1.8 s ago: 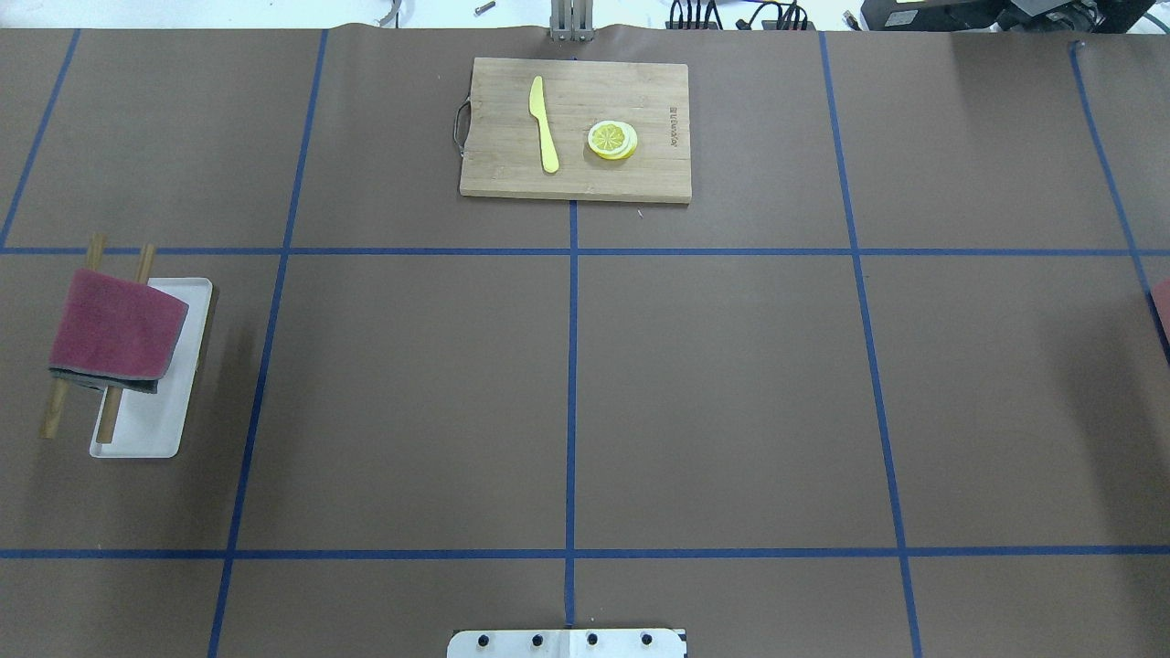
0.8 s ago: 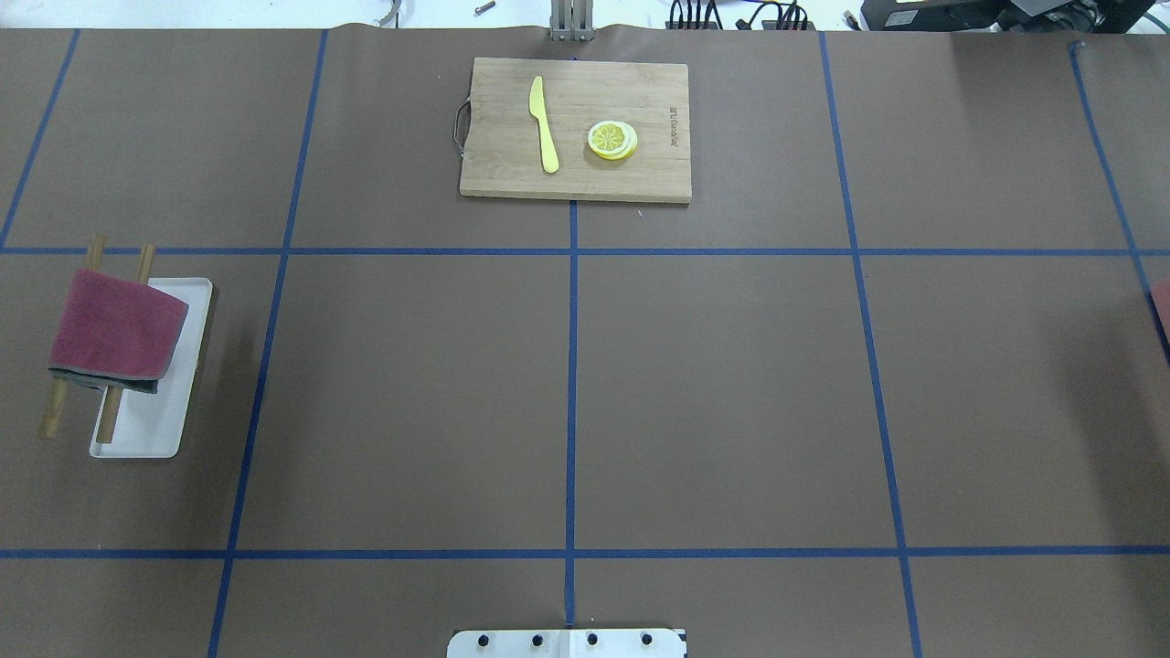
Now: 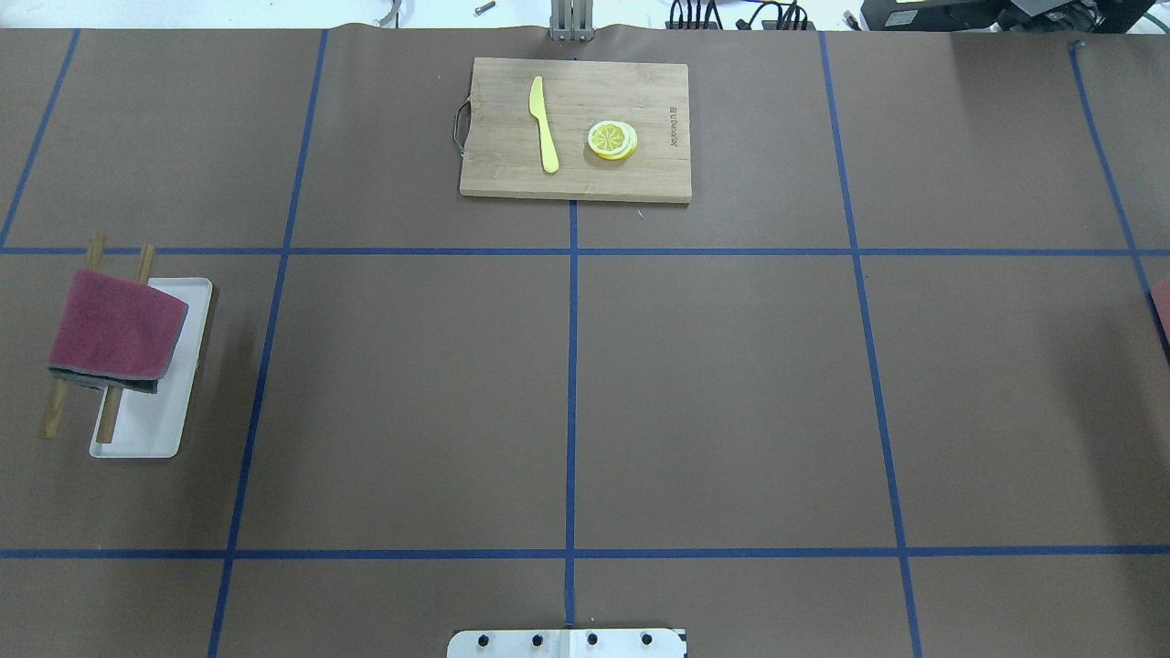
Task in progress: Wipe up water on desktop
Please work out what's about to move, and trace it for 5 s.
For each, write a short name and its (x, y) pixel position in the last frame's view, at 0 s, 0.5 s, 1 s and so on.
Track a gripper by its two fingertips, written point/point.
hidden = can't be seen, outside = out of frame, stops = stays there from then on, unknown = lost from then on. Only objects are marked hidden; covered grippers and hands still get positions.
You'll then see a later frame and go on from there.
robot's left gripper: outside outside outside outside outside/(40, 254) (5, 260)/(77, 262) (10, 275)/(82, 273) (53, 286)/(98, 283) (63, 288)/(93, 286) (61, 290)/(90, 288) (74, 290)/(78, 290)

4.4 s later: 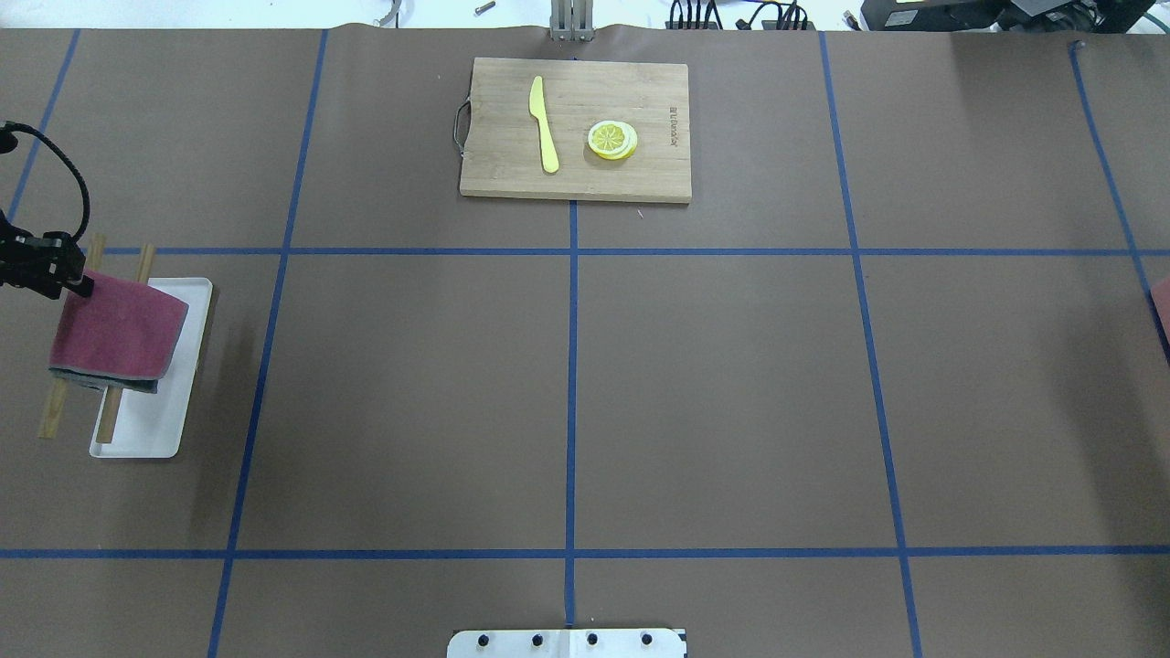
pink cloth with grey edge: (119, 331) (118, 330) (117, 328) (119, 314) (201, 255) (323, 212) (445, 208) (511, 214) (529, 217) (566, 216) (582, 220)
robot's left gripper: (61, 290)/(91, 288) (67, 290)/(85, 289) (75, 288)/(76, 288) (89, 280)/(90, 280) (176, 211)/(176, 210) (294, 161)/(294, 161) (428, 164)/(428, 164) (494, 174)/(494, 174) (539, 167)/(539, 167) (562, 170)/(563, 170) (571, 175)/(571, 175)
robot's right gripper: outside outside outside outside outside (1134, 277)/outside (953, 238)/(1010, 223) (816, 263)/(873, 242) (685, 291)/(747, 265) (596, 316)/(666, 281) (563, 332)/(637, 293)

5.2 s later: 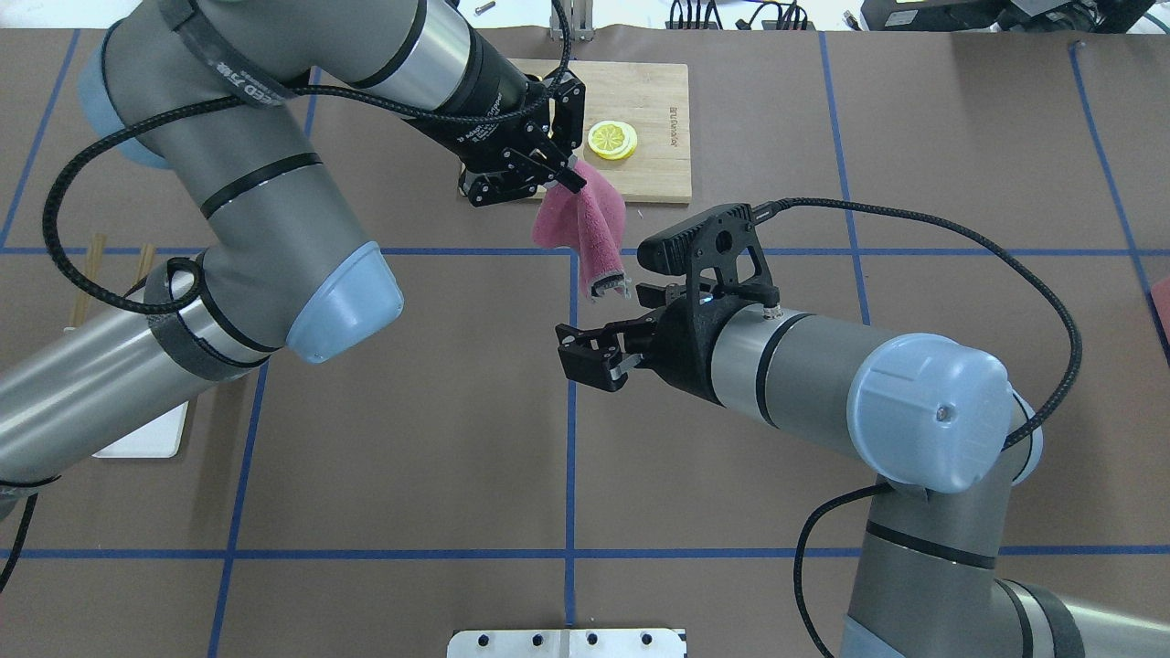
pink cloth with grey edge: (585, 223) (587, 228) (590, 235) (593, 244) (591, 250) (592, 252) (613, 264) (645, 283) (677, 355) (795, 380) (933, 369)
robot's left gripper: (574, 180)/(574, 179) (577, 188)/(577, 188) (580, 195)/(580, 194) (583, 202)/(583, 202) (587, 211)/(587, 211) (587, 214)/(587, 213) (555, 220)/(586, 188) (445, 166)/(509, 93) (419, 160)/(482, 89) (405, 169)/(468, 99) (359, 164)/(422, 100)
robot's right gripper: (559, 333)/(634, 294) (570, 303)/(647, 267) (571, 293)/(652, 259) (568, 297)/(640, 267) (585, 284)/(612, 273) (596, 277)/(601, 275) (621, 280)/(625, 278) (656, 329)/(660, 328) (685, 386)/(688, 385) (828, 382)/(832, 381) (986, 371)/(990, 370)

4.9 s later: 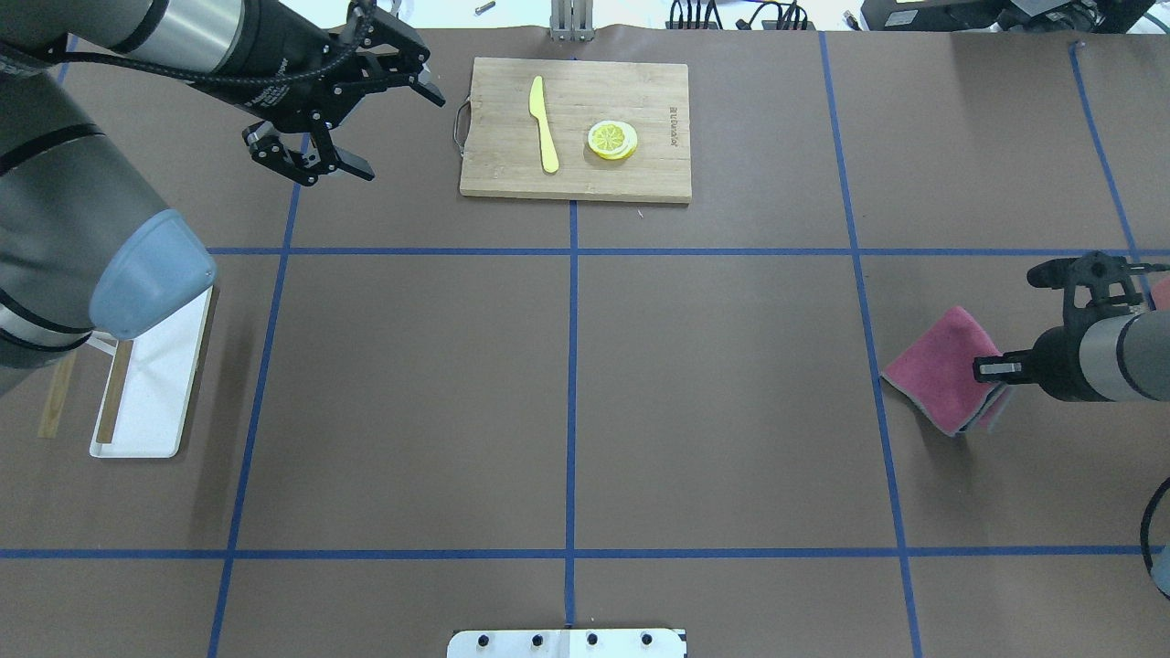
pink cloth with grey edge: (945, 371) (875, 359) (795, 382) (708, 427) (872, 382) (963, 375) (836, 413) (834, 388) (862, 348) (881, 320) hidden
robot's left gripper: (372, 167)/(435, 100) (263, 156)/(329, 108) (79, 148)/(146, 128) outside outside outside outside outside outside outside outside
robot's right gripper: (969, 372)/(973, 372) (929, 350)/(932, 350) (757, 390)/(761, 390) (687, 433)/(691, 433) (890, 375)/(894, 374) (990, 372)/(994, 371) (813, 411)/(817, 410) (678, 448)/(682, 448) (788, 354)/(793, 354) (1000, 288)/(1005, 287) outside

